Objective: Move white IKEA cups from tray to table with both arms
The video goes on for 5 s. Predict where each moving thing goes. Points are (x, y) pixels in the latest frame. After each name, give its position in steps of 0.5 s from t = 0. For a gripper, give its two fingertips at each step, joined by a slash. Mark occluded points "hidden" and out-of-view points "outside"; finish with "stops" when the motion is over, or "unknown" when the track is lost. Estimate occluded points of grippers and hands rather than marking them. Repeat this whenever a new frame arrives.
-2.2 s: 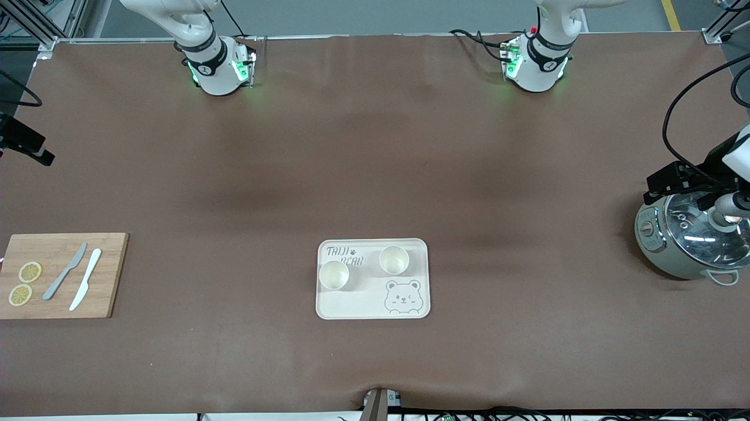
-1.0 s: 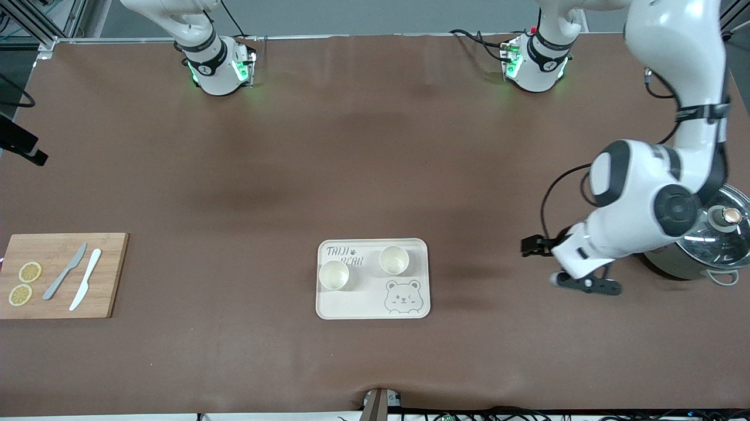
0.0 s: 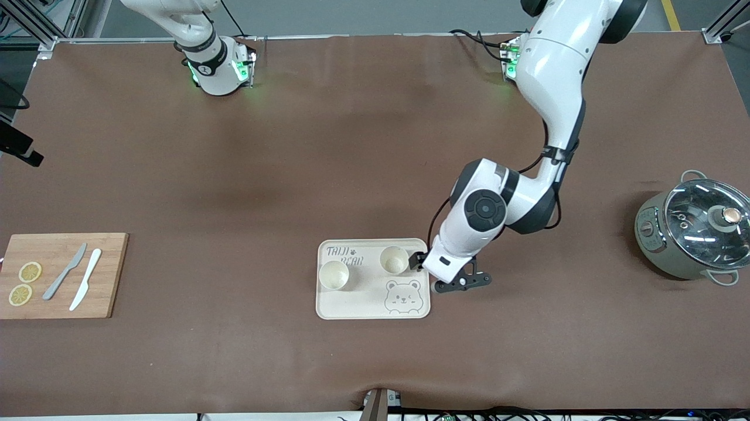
white cup: (394, 260) (394, 260) (394, 260) (394, 260) (395, 261) (435, 247) (486, 227) (532, 209) (556, 204) (564, 210) (562, 217)
robot's left gripper: (419, 265)/(452, 259) (403, 261)/(435, 255) (395, 261)/(426, 255) (395, 263)/(426, 256) (405, 263)/(413, 260) (407, 264)/(408, 264) (472, 235)/(473, 235) (546, 209)/(548, 210) (569, 207)/(570, 207) (576, 213)/(577, 213) (572, 219)/(573, 220)
robot's right gripper: outside/(41, 163) (26, 168)/(74, 169) (27, 170)/(75, 172) (57, 181)/(104, 180) (156, 211)/(199, 214) (201, 245)/(240, 250) (251, 258)/(286, 265) (279, 264)/(312, 270) (290, 264)/(323, 270) (293, 269)/(325, 274) (300, 273)/(330, 278)

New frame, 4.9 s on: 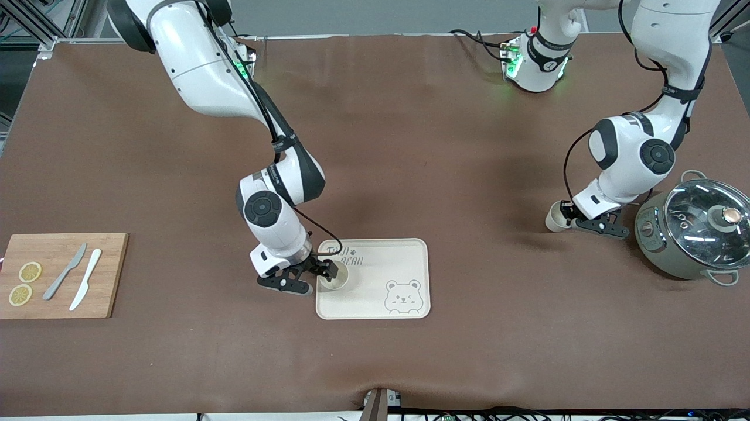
white cup: (334, 275) (334, 275) (334, 275) (331, 277) (302, 277) (254, 277) (206, 276) (159, 276) (148, 286) (158, 292) (162, 295)
robot's left gripper: (572, 218)/(573, 218) (567, 220)/(585, 224) (577, 211)/(611, 218) (580, 248)/(618, 252) (513, 270)/(549, 269) (587, 232)/(634, 231) (641, 168)/(693, 172) (642, 166)/(691, 171) (649, 171)/(700, 177) (640, 178)/(689, 183) (643, 179)/(693, 184)
robot's right gripper: (298, 272)/(328, 278) (301, 274)/(332, 279) (308, 276)/(327, 279) (319, 279)/(320, 279) (321, 276)/(322, 276) (289, 268)/(290, 268) (198, 279)/(200, 278) (144, 284)/(146, 284) (136, 297)/(137, 296) (148, 301)/(149, 300) (151, 303)/(152, 302)

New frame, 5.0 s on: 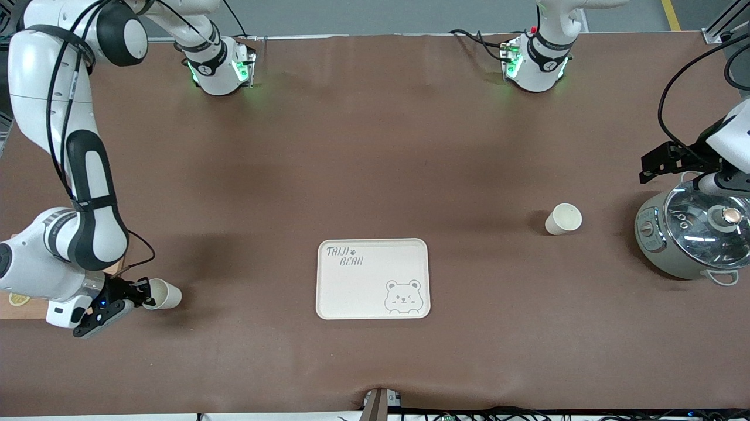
robot's right gripper: (151, 303)/(152, 303) (152, 304)/(154, 302) (139, 311)/(162, 296) (123, 314)/(153, 294) (90, 294)/(121, 276) (45, 256)/(84, 242) (68, 244)/(108, 238) (70, 252)/(115, 247) (47, 255)/(93, 250) (58, 257)/(103, 250) (62, 255)/(107, 249)

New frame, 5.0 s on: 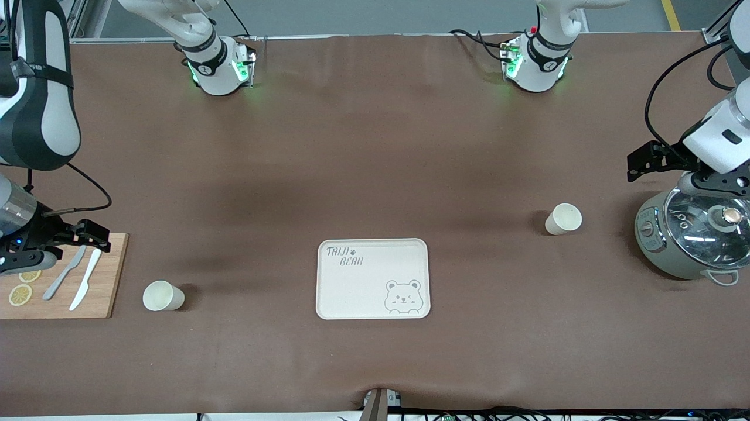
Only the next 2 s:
robot's right gripper: (62, 255)/(107, 249) (64, 255)/(108, 248) (52, 218)/(97, 213) (47, 198)/(92, 195) (49, 199)/(94, 196)

